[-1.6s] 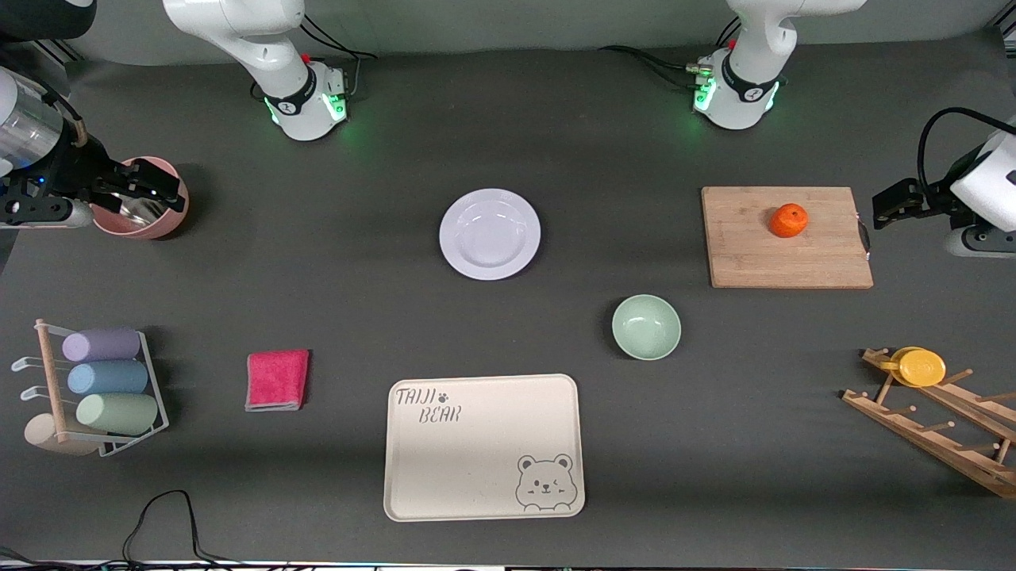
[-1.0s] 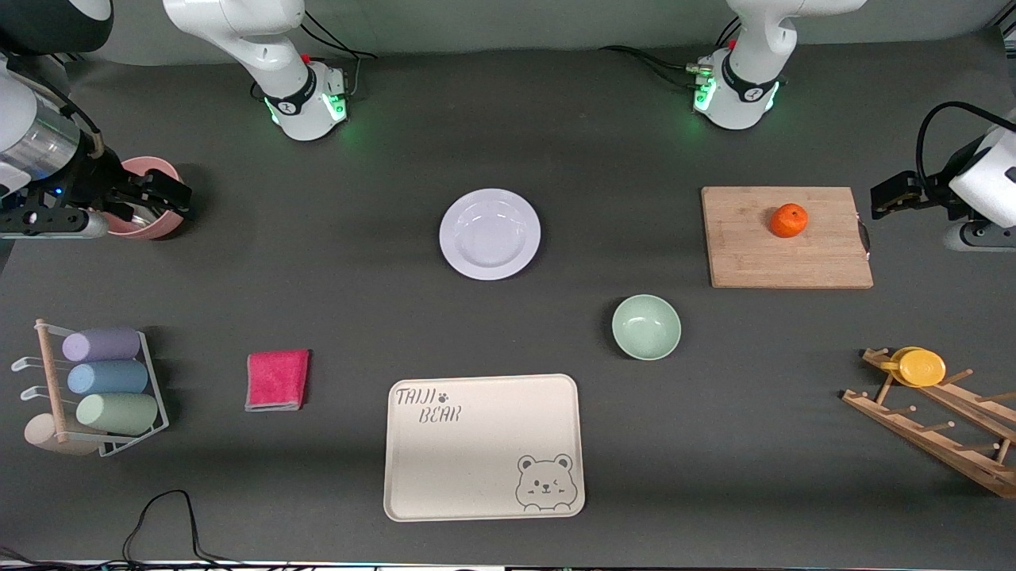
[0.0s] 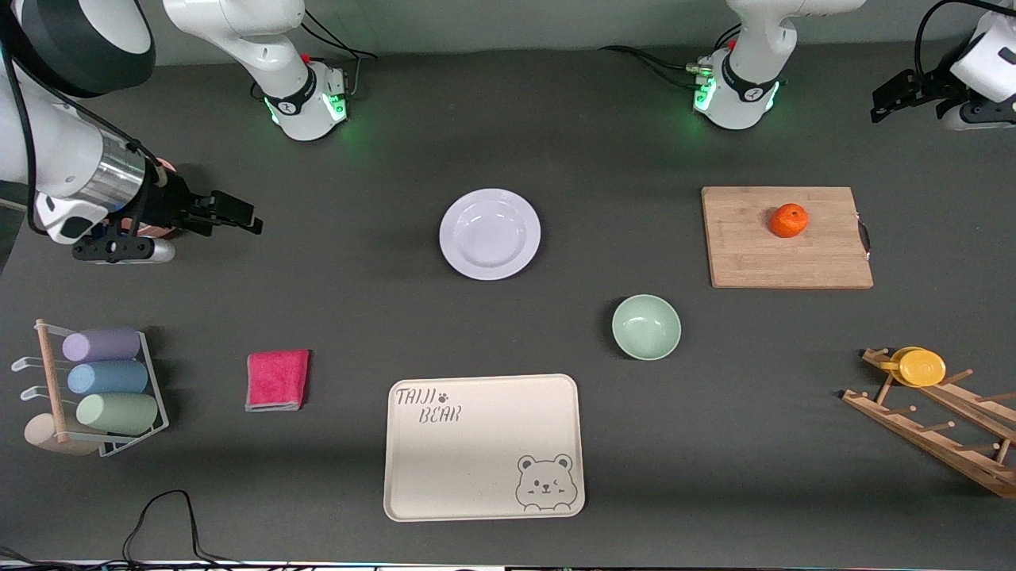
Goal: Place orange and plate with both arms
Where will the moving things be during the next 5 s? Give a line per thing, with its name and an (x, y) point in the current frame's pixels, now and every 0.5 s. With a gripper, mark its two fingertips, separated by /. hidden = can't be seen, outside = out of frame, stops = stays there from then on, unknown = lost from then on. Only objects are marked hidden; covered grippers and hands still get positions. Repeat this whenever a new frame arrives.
orange: (789, 220) (789, 220) (789, 220) (789, 221) (786, 223) (783, 223) (807, 220) (838, 215) (864, 209) (839, 210) (702, 232)
robot's left gripper: (876, 117)/(937, 113) (833, 157)/(886, 155) (796, 193)/(842, 192) (774, 210)/(816, 210) (763, 222)/(803, 221) (765, 223)/(797, 224) (768, 226)/(798, 227) (800, 220)/(834, 222) (849, 196)/(894, 199) (823, 207)/(870, 209) (671, 223)/(715, 219)
robot's right gripper: (212, 230)/(258, 229) (229, 234)/(272, 233) (232, 234)/(276, 233) (259, 243)/(297, 243) (307, 269)/(340, 266) (331, 269)/(355, 261) (348, 265)/(367, 257) (356, 260)/(372, 253) (362, 262)/(376, 254) (374, 261)/(384, 256) (377, 259)/(386, 252)

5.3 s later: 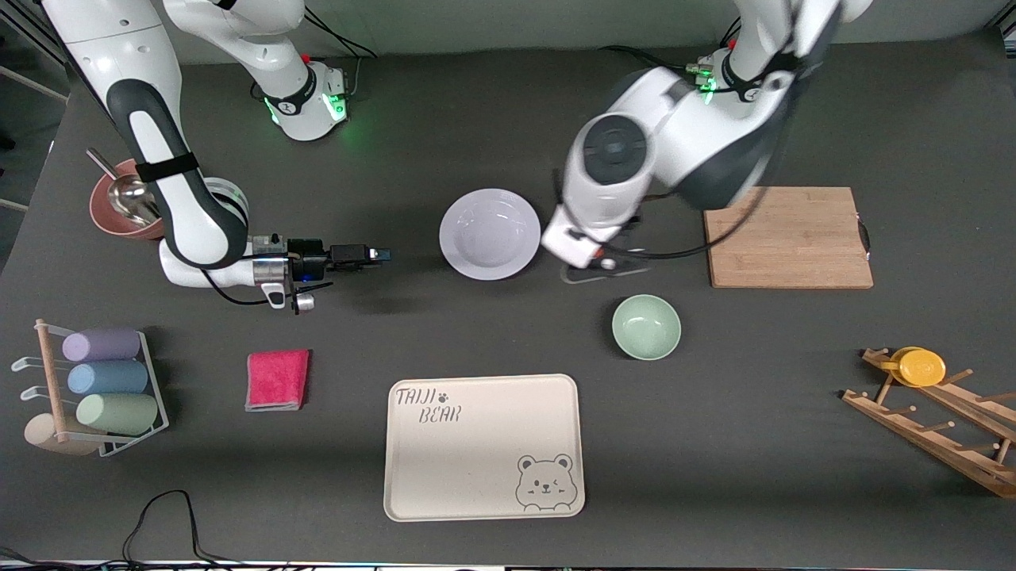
orange: (600, 249) (524, 236) (499, 232) hidden (492, 244) (492, 244) (492, 244) (492, 244) (492, 244) (497, 244) (500, 253)
robot's left gripper: (575, 242)/(613, 235) (497, 241)/(528, 230) (475, 232)/(504, 222) (479, 240)/(507, 231) (473, 243)/(510, 230) (502, 259)/(543, 245) (627, 271)/(682, 259) (791, 273)/(853, 266) (864, 262)/(930, 253) (857, 232)/(923, 222) (859, 225)/(927, 216)
robot's right gripper: (383, 261)/(390, 254) (385, 258)/(393, 250) (391, 260)/(398, 249) (397, 263)/(403, 252) (405, 263)/(412, 253) (410, 257)/(419, 247) (433, 248)/(444, 238) (440, 245)/(451, 235) (444, 243)/(454, 234) (454, 238)/(456, 236) (457, 238)/(458, 237)

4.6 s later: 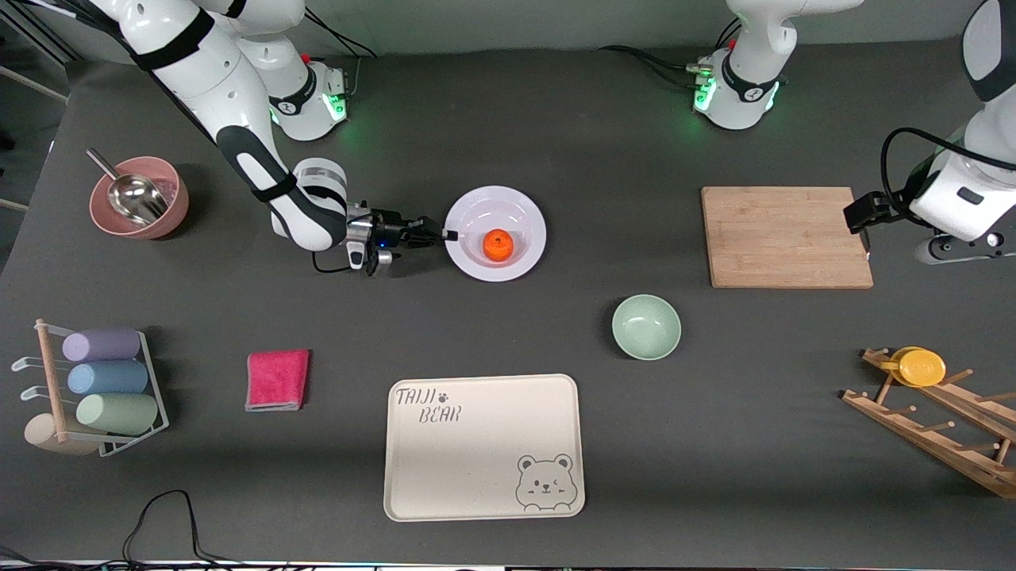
orange: (498, 244) (501, 256) (503, 269) (507, 307) (502, 358) (483, 426) (476, 463) (482, 467) stops
pale lavender plate: (495, 233) (498, 244) (500, 256) (505, 292) (500, 340) (481, 407) (474, 445) (479, 451) stops
robot's left gripper: (855, 228)/(921, 219) (863, 223)/(933, 214) (865, 226)/(933, 219) (847, 231)/(913, 226) (849, 233)/(914, 227) (845, 235)/(909, 230) (843, 236)/(907, 231) stops
robot's right gripper: (456, 237)/(457, 236) (458, 240)/(458, 240) (461, 254)/(462, 254) (462, 283)/(463, 283) (448, 338)/(449, 338) (441, 396)/(441, 396) (420, 452)/(420, 452) (441, 452)/(441, 452) (439, 448)/(443, 449) (420, 444)/(440, 441) (379, 446)/(412, 438)

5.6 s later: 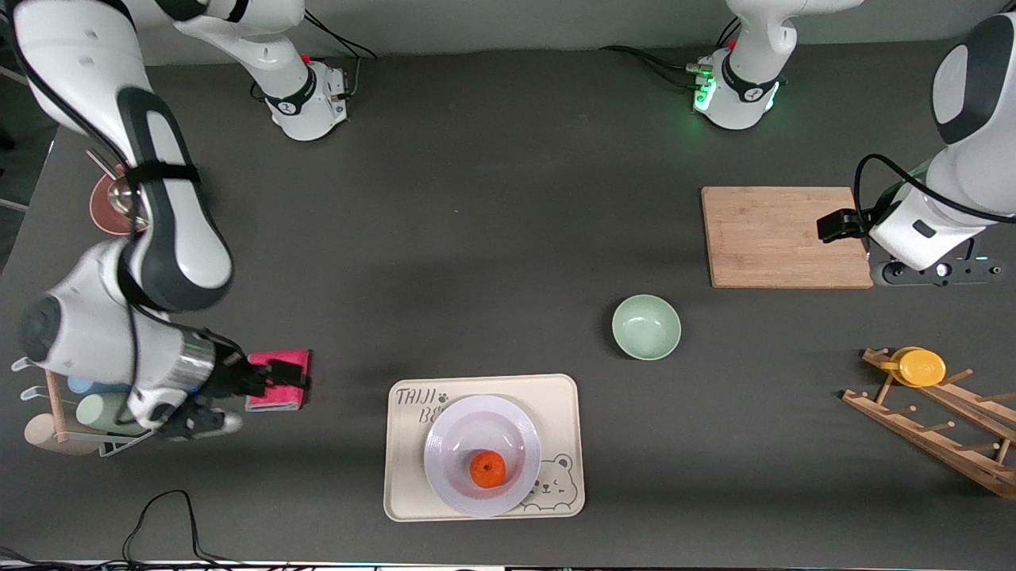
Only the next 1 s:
robot's left gripper: (828, 237)/(892, 234) (831, 237)/(896, 233) (843, 233)/(912, 228)
robot's right gripper: (268, 393)/(308, 385) (159, 296)/(213, 291) (129, 236)/(187, 237)

